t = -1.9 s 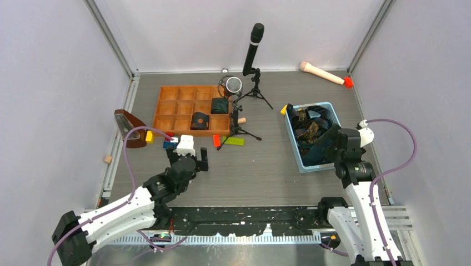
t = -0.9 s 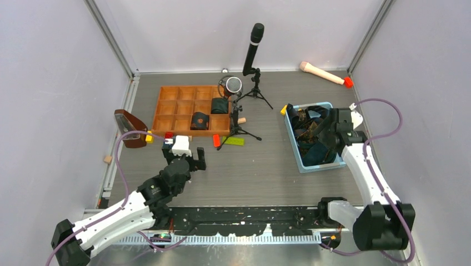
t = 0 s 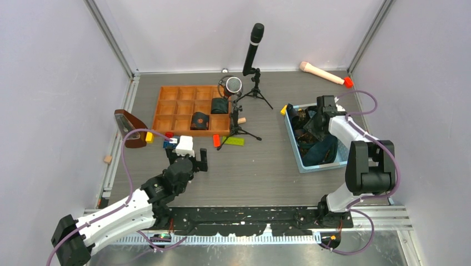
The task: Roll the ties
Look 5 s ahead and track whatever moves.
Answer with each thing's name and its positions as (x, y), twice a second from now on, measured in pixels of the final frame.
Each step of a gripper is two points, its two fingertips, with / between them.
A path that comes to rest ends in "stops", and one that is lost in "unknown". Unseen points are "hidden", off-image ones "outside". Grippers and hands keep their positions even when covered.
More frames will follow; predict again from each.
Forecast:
brown patterned tie: (309, 130) (312, 132) (319, 114) (319, 110) (307, 103) (291, 94) (274, 95) (251, 140) (249, 160) stops
robot's left gripper: (183, 150)/(205, 153) (183, 150)/(206, 153) (183, 150)/(206, 152) (183, 150)/(206, 153) (183, 150)/(205, 152) (183, 145)/(206, 147) (178, 136)/(201, 139) (192, 135)/(209, 149) (214, 136)/(229, 156) (221, 136)/(234, 154) (219, 136)/(230, 147)
robot's right gripper: (307, 132)/(314, 137) (319, 117)/(320, 118) (331, 83)/(332, 83) (340, 67)/(341, 67) (348, 46)/(349, 47) (330, 34)/(330, 35) (268, 51)/(268, 51) (240, 111)/(240, 111) (232, 143)/(233, 143) (229, 149)/(230, 149) (228, 146)/(228, 146)

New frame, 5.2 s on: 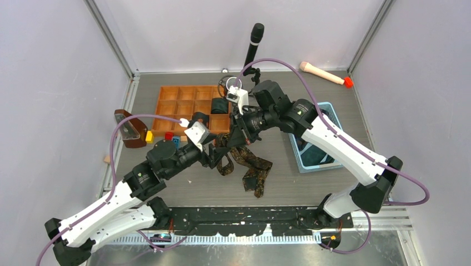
brown patterned tie: (249, 162) (249, 162) (243, 166) (236, 170) (233, 170) (233, 169) (232, 169) (232, 170) (232, 167) (232, 163) (231, 162)
light blue basket: (318, 137) (318, 137) (318, 137) (318, 137) (319, 134) (320, 131) (321, 125) (324, 106) stops
pile of dark green ties: (316, 138) (316, 138) (316, 138) (316, 138) (316, 135) (317, 130) (318, 124) (321, 105) stops
robot's left gripper: (217, 135)/(229, 147) (217, 135)/(227, 144) (218, 136)/(221, 138) (215, 135)/(215, 135) (206, 133)/(207, 133) (207, 133)/(207, 134) (210, 135)/(210, 135) (211, 136)/(212, 137) (209, 134)/(210, 134) (207, 122)/(207, 122) (206, 116)/(207, 116)
robot's right gripper: (228, 146)/(228, 145) (229, 146)/(230, 145) (233, 151)/(233, 151) (236, 147)/(246, 142) (283, 152)/(298, 156) (296, 170)/(311, 179) (303, 156)/(317, 164) (311, 132)/(326, 138) (313, 118)/(328, 124) (278, 129)/(293, 133) (234, 154)/(244, 143)

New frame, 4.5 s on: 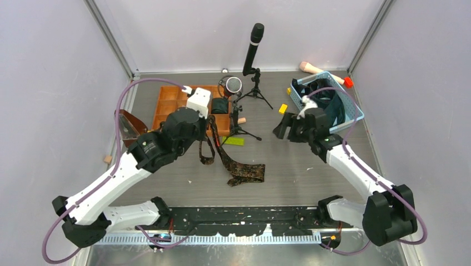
brown patterned tie: (232, 163) (231, 162) (231, 161) (231, 160) (234, 159) (251, 153) (269, 148) (266, 152) (256, 163) (252, 169) (252, 168)
robot's left gripper: (206, 120)/(207, 121) (206, 115)/(207, 116) (206, 114)/(207, 114) (205, 113)/(206, 113) (203, 111)/(203, 111) (208, 117)/(209, 118) (234, 119)/(235, 120) (231, 117)/(232, 118) (210, 126)/(210, 127) (201, 126)/(202, 127) (196, 126)/(197, 127)
robot's right gripper: (273, 132)/(288, 134) (232, 155)/(242, 143) (219, 155)/(231, 144) (218, 148)/(228, 141) (228, 145)/(230, 144) (242, 151)/(242, 151) (270, 142)/(270, 141) (262, 152)/(262, 152) (239, 162)/(240, 162) (231, 165)/(239, 156) (244, 153)/(257, 147)

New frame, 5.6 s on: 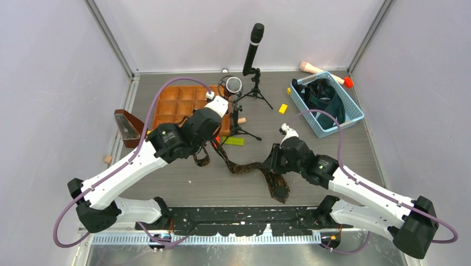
brown patterned tie: (252, 168) (252, 168) (252, 163) (244, 160) (239, 159) (236, 158) (234, 157) (232, 160) (232, 168) stops
robot's left gripper: (200, 127)/(201, 128) (203, 125)/(203, 125) (205, 119)/(206, 120) (197, 109)/(198, 109) (181, 106)/(182, 106) (177, 108)/(178, 109) (171, 103)/(172, 104) (162, 106)/(163, 106) (164, 117)/(164, 118) (173, 129)/(173, 129) (178, 129)/(178, 129)
robot's right gripper: (262, 166)/(265, 166) (271, 171)/(272, 171) (275, 173)/(275, 173) (262, 170)/(262, 170) (257, 172)/(257, 172) (255, 174)/(255, 174) (256, 175)/(256, 175) (252, 181)/(253, 181) (257, 189)/(257, 189) (262, 189)/(262, 189) (260, 175)/(263, 175)

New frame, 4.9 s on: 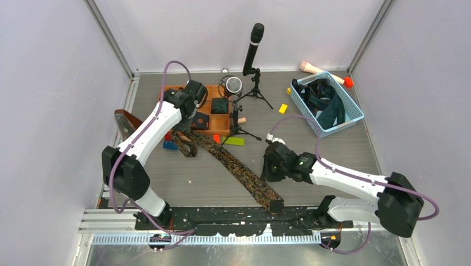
brown patterned tie: (235, 168) (235, 168) (235, 168) (235, 168) (235, 168) (243, 169) (253, 170) (260, 172) (258, 170) (257, 172) (263, 173)
robot's left gripper: (176, 129)/(177, 129) (180, 129)/(181, 129) (181, 130)/(181, 130) (181, 130)/(181, 130) (181, 131)/(182, 131) (191, 136)/(191, 137) (197, 146)/(198, 147) (202, 151)/(203, 151) (192, 146)/(193, 146) (184, 144)/(184, 145) (191, 149)/(192, 149)
robot's right gripper: (261, 179)/(262, 179) (246, 170)/(251, 173) (236, 170)/(241, 173) (234, 167)/(240, 170) (238, 169)/(238, 169) (252, 173)/(252, 173) (272, 180)/(272, 180) (282, 181)/(282, 181) (278, 175)/(278, 175) (263, 177)/(263, 177) (270, 178)/(270, 178)

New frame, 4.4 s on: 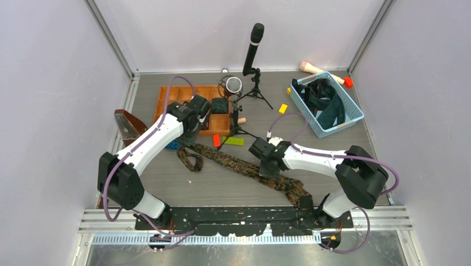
brown patterned tie: (256, 172) (262, 173) (268, 174) stops
robot's left gripper: (184, 144)/(185, 145) (189, 147)/(189, 148) (202, 156)/(203, 156) (201, 154)/(211, 158) (197, 146)/(211, 149) (191, 156)/(209, 157) (183, 147)/(198, 145) (181, 151)/(194, 148) (176, 151)/(193, 148) stops
robot's right gripper: (265, 177)/(266, 177) (264, 178)/(265, 178) (293, 181)/(293, 182) (297, 181)/(298, 181) (294, 179)/(295, 179) (287, 175)/(299, 179) (274, 168)/(287, 170) (235, 178)/(243, 172) (215, 185)/(219, 167) (216, 181)/(217, 162) (217, 181)/(216, 162)

